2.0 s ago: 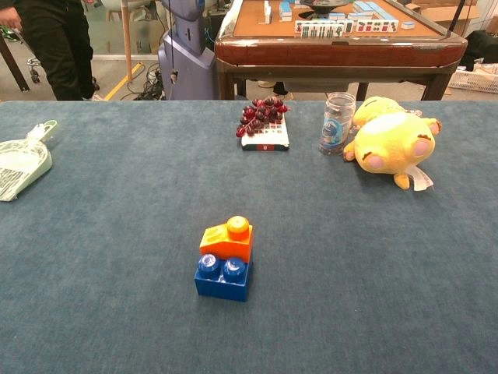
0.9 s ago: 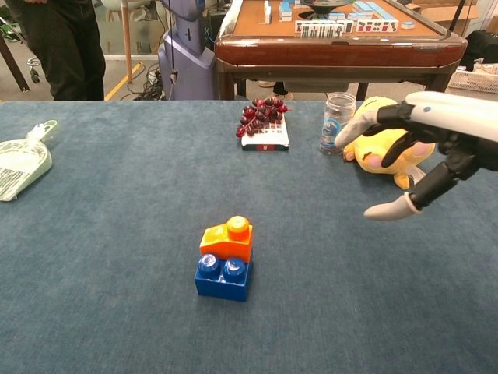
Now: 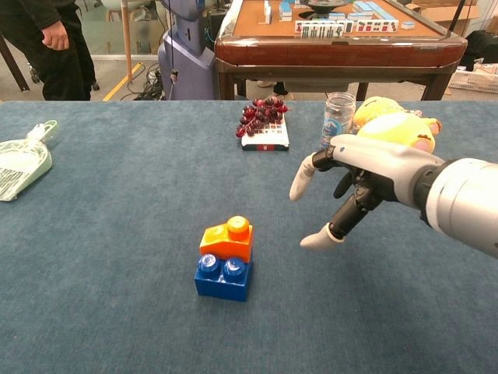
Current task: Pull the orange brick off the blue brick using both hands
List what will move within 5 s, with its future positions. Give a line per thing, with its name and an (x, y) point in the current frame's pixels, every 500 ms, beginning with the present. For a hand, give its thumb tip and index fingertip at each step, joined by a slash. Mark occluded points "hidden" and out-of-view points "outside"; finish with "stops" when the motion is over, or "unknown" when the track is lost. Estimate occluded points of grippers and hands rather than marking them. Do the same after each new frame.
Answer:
orange brick: (229, 240) (229, 240) (229, 240) (229, 240) (230, 238) (233, 232) (233, 231) (230, 237) (228, 231) (227, 232) (237, 205)
blue brick: (224, 273) (224, 273) (224, 273) (224, 273) (225, 272) (231, 268) (233, 268) (236, 272) (234, 268) (233, 267) (243, 241)
right robot hand: (303, 244)/(293, 197) (288, 239)/(283, 197) (275, 239)/(270, 198) (254, 245)/(245, 182) (245, 247)/(239, 183) (249, 243)/(245, 181) (248, 240)/(245, 185) (242, 243)/(241, 205) (240, 235)/(241, 208) (238, 237)/(240, 210) (248, 209)/(251, 184)

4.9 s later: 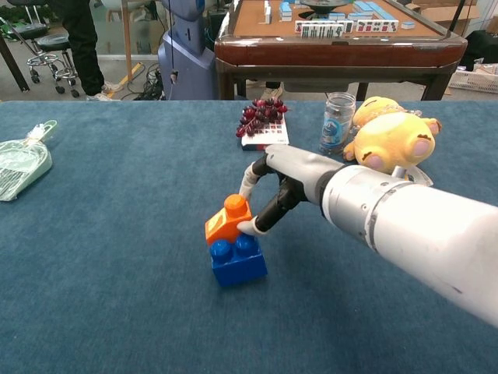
orange brick: (229, 222) (268, 135) (300, 58) (275, 31) (248, 34) (226, 41) (214, 39) (213, 45) (214, 51) (223, 48) (300, 128)
blue brick: (237, 257) (270, 174) (298, 100) (274, 79) (247, 80) (229, 88) (216, 88) (215, 93) (216, 98) (216, 120) (205, 200)
left robot hand: outside outside (40, 153)/(69, 83) (132, 140)/(154, 82) (169, 122)/(176, 65) (184, 108)/(183, 64) (202, 112)/(189, 69) (202, 109)/(189, 79) (205, 112)/(189, 85) (202, 129)/(196, 102) (188, 183)/(191, 133)
right robot hand: (240, 226)/(242, 201) (280, 142)/(285, 116) (311, 65)/(322, 37) (286, 39)/(297, 12) (260, 39)/(271, 16) (237, 47)/(247, 23) (224, 44)/(237, 23) (222, 50)/(233, 29) (222, 55)/(233, 34) (232, 48)/(242, 27) (308, 129)/(316, 107)

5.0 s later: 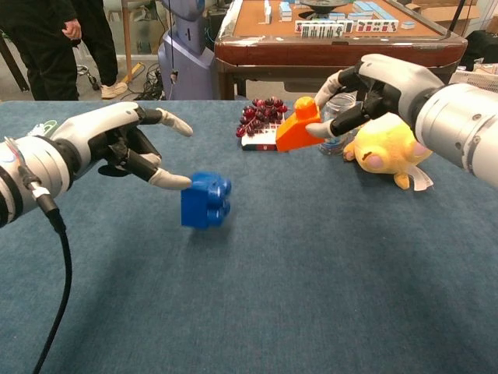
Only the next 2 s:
orange brick: (300, 128) (250, 194) (240, 195) stops
blue brick: (205, 200) (256, 261) (251, 244) stops
left robot hand: (188, 183)/(191, 133) (132, 170)/(137, 87) (7, 158)/(27, 58) outside outside
right robot hand: (308, 129)/(316, 107) (352, 130)/(358, 72) (445, 142)/(436, 85) outside outside

